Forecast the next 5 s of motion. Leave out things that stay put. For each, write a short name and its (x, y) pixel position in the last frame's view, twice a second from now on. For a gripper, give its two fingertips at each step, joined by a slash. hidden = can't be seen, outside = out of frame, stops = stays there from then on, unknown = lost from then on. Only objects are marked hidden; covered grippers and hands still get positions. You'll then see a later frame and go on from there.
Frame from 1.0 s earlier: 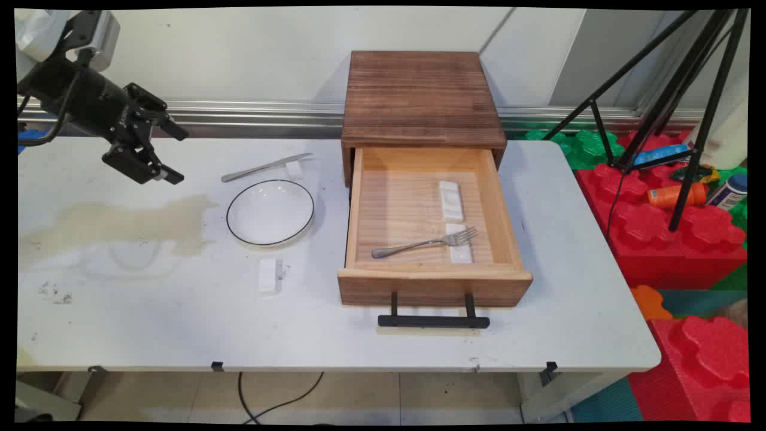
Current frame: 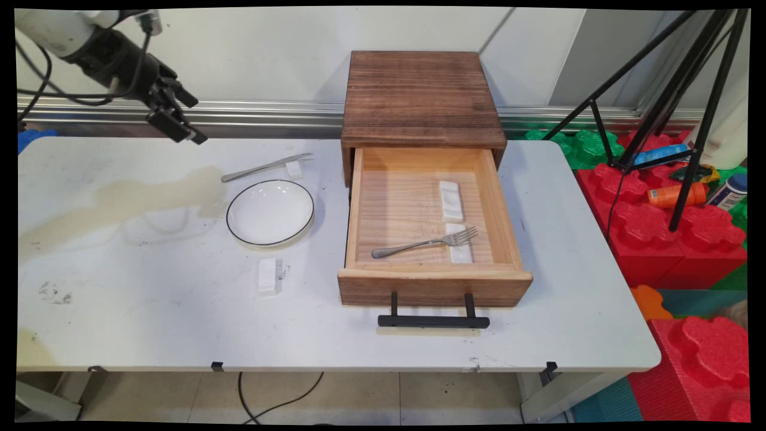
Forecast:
silver table knife: (267, 166) (267, 166) (267, 166) (267, 166) (267, 166) (267, 166) (267, 166) (267, 164) (261, 148) (256, 118) (274, 86)
black robot gripper: (195, 103)/(203, 140) (206, 93)/(216, 129) (223, 97)/(232, 131) (245, 118)/(251, 150) (261, 133)/(266, 163) (269, 143)/(271, 170) (273, 162)/(274, 170) (273, 159)/(273, 168) (267, 145)/(268, 152) (262, 112)/(263, 119) (279, 83)/(281, 90)

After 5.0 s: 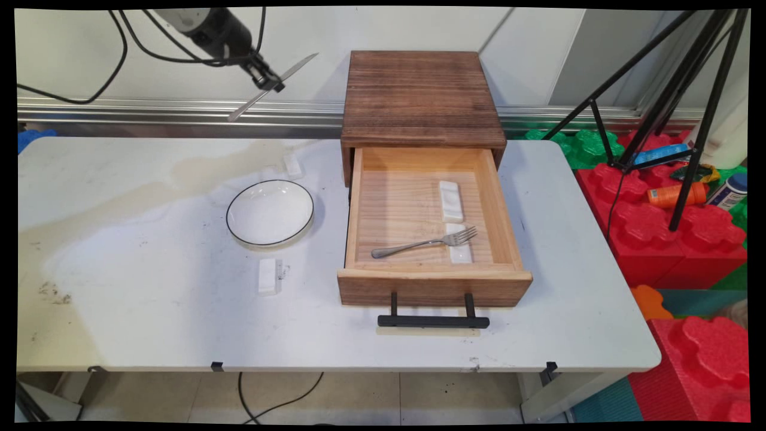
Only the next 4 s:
silver table knife: (274, 86) (320, 90) (370, 100) (415, 124) (437, 147) (438, 169) (435, 182) (430, 189) (425, 200)
black robot gripper: (279, 83)/(281, 90) (325, 87)/(326, 94) (375, 97)/(376, 106) (419, 122)/(419, 130) (441, 145)/(442, 153) (442, 166)/(444, 174) (439, 180)/(441, 187) (434, 187)/(435, 194) (430, 190)/(430, 201)

